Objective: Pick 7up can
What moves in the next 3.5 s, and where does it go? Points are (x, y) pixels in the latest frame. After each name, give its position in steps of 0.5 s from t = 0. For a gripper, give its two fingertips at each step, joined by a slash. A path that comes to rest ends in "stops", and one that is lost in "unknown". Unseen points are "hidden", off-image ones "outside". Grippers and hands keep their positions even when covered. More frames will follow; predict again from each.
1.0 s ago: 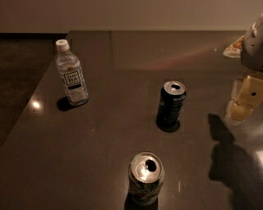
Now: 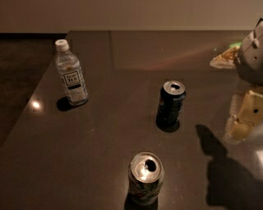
green 7up can: (146, 178) (146, 178) (146, 178) (146, 178) (146, 178) (145, 178) (145, 166) (147, 154)
robot gripper: (211, 64)/(229, 141) (182, 83)/(211, 171) (158, 102)/(193, 195) (140, 119)/(179, 208) (130, 134)/(168, 208) (131, 153)/(146, 201) (133, 144)/(145, 186) (134, 130)/(146, 172)

